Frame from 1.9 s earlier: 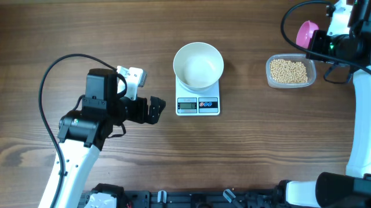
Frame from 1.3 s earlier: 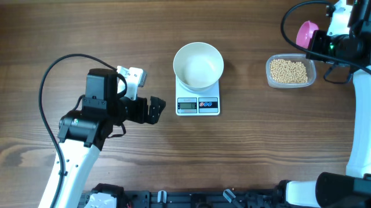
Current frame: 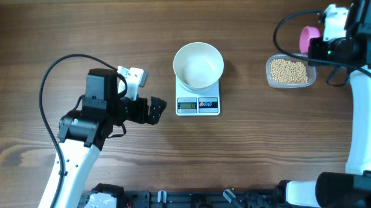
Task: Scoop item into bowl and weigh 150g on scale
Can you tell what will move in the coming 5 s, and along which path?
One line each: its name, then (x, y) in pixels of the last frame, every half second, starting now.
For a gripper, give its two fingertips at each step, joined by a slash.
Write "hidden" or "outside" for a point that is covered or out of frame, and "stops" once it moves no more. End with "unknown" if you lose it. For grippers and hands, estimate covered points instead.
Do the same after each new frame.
pink scoop: (309, 40) (297, 62) (297, 65) (297, 68) (297, 70) (295, 70) (292, 70) (291, 70) stops
robot's right gripper: (313, 52)/(314, 52) (303, 67)/(304, 67) (302, 72)/(303, 72) (297, 78)/(297, 78) (302, 79)/(302, 80) (299, 83)/(299, 83) (296, 82)/(296, 82) stops

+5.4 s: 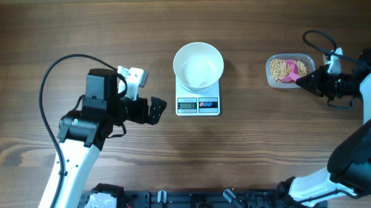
pink scoop: (289, 71) (295, 72) (296, 68) (298, 61) (276, 56) (238, 49) (213, 55) (206, 54) (203, 47) (199, 46) (226, 44)
robot's right gripper: (297, 82)/(297, 82) (309, 85)/(309, 85) (307, 81)/(307, 81) (310, 78)/(310, 78) (289, 72)/(289, 73) (251, 59)/(251, 59) (223, 68)/(223, 68) (216, 65)/(216, 65) (217, 63)/(218, 63) (216, 64)/(217, 63) (228, 57)/(228, 57)

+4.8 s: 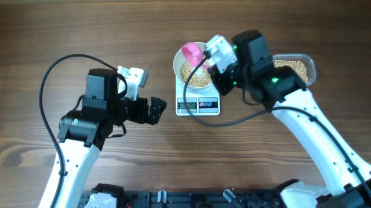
pink scoop: (195, 55) (272, 26) (318, 59) (301, 61) (299, 64) (296, 68) (293, 70) (289, 71) (287, 72) stops
robot's right gripper: (210, 69)/(210, 69) (285, 48)/(286, 48) (318, 74)/(318, 74) (304, 74)/(304, 74) (303, 78)/(304, 78) (293, 81)/(293, 81) (287, 84)/(287, 84) stops

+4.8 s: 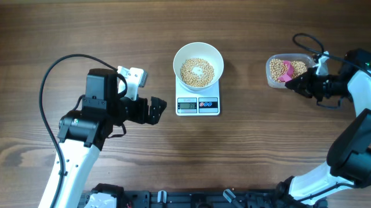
pink scoop: (285, 71) (288, 70) (292, 69) (295, 69) (294, 65) (294, 61) (280, 58) (242, 56) (213, 49) (210, 48) (209, 43)
robot's right gripper: (286, 85)/(287, 85) (294, 83)/(294, 83) (298, 83)/(298, 83) (302, 84)/(302, 84) (301, 83)/(301, 83) (301, 81)/(301, 81) (293, 77)/(293, 77) (254, 70)/(254, 71) (225, 64)/(225, 64) (216, 69)/(216, 69) (219, 63)/(220, 63)

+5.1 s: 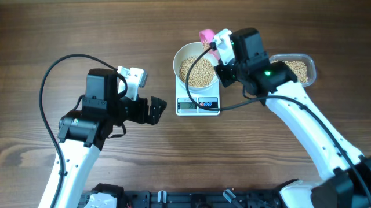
pink scoop: (209, 42) (209, 37) (199, 42) (217, 33) (302, 34) (312, 47) (300, 59) (297, 66) (291, 65) (287, 67) (284, 69)
robot's right gripper: (221, 61)/(221, 61) (222, 61)/(222, 61) (217, 63)/(217, 63) (234, 53)/(234, 53) (306, 58)/(307, 58) (312, 67)/(312, 67) (301, 76)/(302, 76) (299, 82)/(299, 82) (289, 82)/(289, 82) (283, 86)/(284, 86) (276, 86)/(277, 86)

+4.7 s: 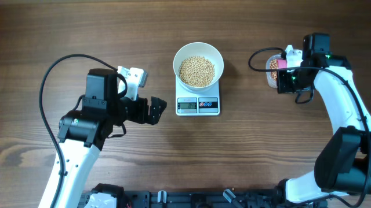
pink scoop: (285, 68) (284, 69) (283, 70) (284, 70) (287, 67) (295, 64) (302, 60) (300, 56) (263, 52) (219, 53) (211, 49)
robot's right gripper: (279, 86)/(280, 86) (276, 83)/(276, 83) (281, 81)/(281, 81) (286, 85)/(286, 85) (294, 83)/(294, 83) (306, 82)/(306, 82) (309, 78)/(309, 78) (309, 74)/(309, 74) (269, 71)/(269, 71) (229, 70)/(229, 70) (222, 69)/(222, 69)

